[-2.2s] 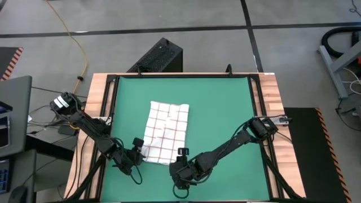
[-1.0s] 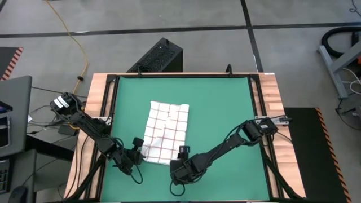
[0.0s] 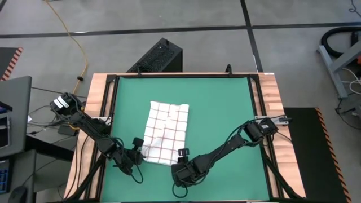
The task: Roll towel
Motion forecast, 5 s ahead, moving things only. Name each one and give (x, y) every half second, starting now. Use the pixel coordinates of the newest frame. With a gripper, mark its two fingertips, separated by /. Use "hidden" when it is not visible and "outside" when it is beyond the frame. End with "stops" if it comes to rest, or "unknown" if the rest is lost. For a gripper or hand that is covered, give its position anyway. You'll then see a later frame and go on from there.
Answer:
white checkered towel: (166, 133) (167, 133) (166, 127) (165, 117) (174, 103) (169, 109) (168, 88) (167, 76) (174, 109) (175, 121) (175, 121)
robot's left gripper: (144, 156)/(144, 156) (145, 156)/(145, 156) (150, 145)/(150, 145) (146, 98)/(146, 98) (158, 97)/(158, 97) (152, 88)/(152, 88) (150, 55)/(150, 55) (153, 77)/(153, 77) (153, 127)/(153, 127) (153, 144)/(153, 144) (154, 140)/(154, 140)
robot's right gripper: (181, 167)/(180, 160) (185, 162)/(185, 162) (180, 142)/(180, 142) (191, 95)/(191, 95) (188, 85)/(188, 85) (193, 86)/(193, 86) (194, 52)/(194, 52) (194, 71)/(195, 71) (196, 126)/(196, 126) (195, 146)/(195, 146) (193, 140)/(193, 140)

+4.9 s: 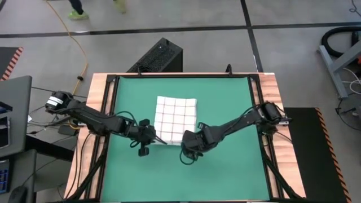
robot's right gripper: (194, 141)/(194, 141) (193, 140)/(193, 140) (192, 143)/(192, 143) (191, 143)/(191, 143) (192, 143)/(192, 143) (191, 143)/(192, 141) (187, 152)/(187, 143) (188, 149)/(188, 141) (188, 148)/(188, 140) (190, 149)/(191, 141) (192, 144)/(194, 137)

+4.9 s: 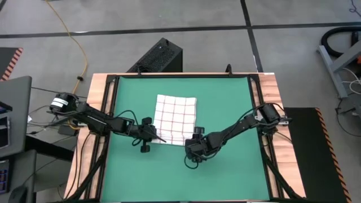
white checkered towel: (174, 121) (175, 125) (174, 127) (171, 127) (168, 126) (167, 126) (166, 126) (166, 125) stops
robot's left gripper: (157, 138)/(157, 138) (156, 142)/(156, 142) (155, 145)/(155, 145) (152, 148)/(152, 148) (151, 150)/(151, 150) (149, 155)/(149, 155) (154, 151)/(154, 151) (154, 161)/(154, 161) (154, 151)/(154, 151) (156, 157)/(156, 157) (152, 149)/(152, 149)
robot's right gripper: (191, 146)/(192, 138) (193, 142)/(193, 141) (190, 152)/(190, 152) (187, 143)/(187, 143) (188, 138)/(188, 138) (189, 136)/(189, 136) (188, 136)/(188, 135) (187, 135)/(187, 134) stops

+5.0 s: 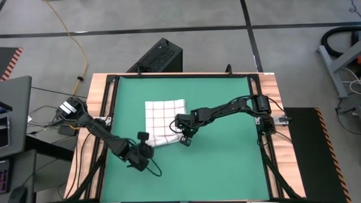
white checkered towel: (165, 122) (166, 121) (166, 121) (166, 121) (166, 121) (162, 123) (158, 124) (156, 124) stops
robot's left gripper: (152, 149)/(152, 149) (152, 141)/(152, 141) (151, 133)/(151, 133) (152, 137)/(152, 137) (150, 136)/(150, 136) (151, 145)/(151, 145) (150, 149)/(150, 149) (150, 152)/(150, 152) (152, 144)/(152, 144) (163, 149)/(163, 149) (163, 148)/(163, 148)
robot's right gripper: (185, 134)/(185, 133) (185, 134)/(185, 133) (185, 134)/(185, 133) (185, 134)/(185, 133) (185, 134)/(185, 134) (185, 131)/(185, 131) (183, 126)/(184, 126) (183, 125)/(183, 124) stops

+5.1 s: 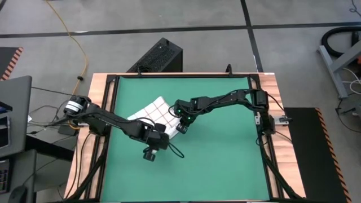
robot's left gripper: (163, 146)/(163, 146) (160, 141)/(160, 141) (154, 141)/(154, 141) (153, 141)/(153, 141) (154, 141)/(154, 141) (154, 139)/(154, 139) (155, 138)/(155, 138) (155, 137)/(155, 137) (157, 129)/(157, 129) (156, 142)/(156, 142) (150, 140)/(150, 140)

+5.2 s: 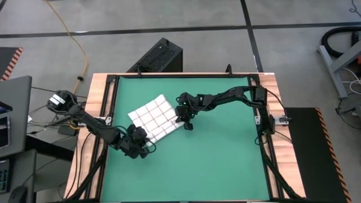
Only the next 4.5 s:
robot's right gripper: (177, 121)/(177, 121) (177, 121)/(176, 120) (175, 119)/(174, 116) (181, 128)/(174, 120) (180, 122)/(176, 114) (180, 121)/(176, 113) (179, 120)/(175, 112) (180, 122)/(175, 114) (179, 126)/(173, 119) (179, 127)/(173, 121)

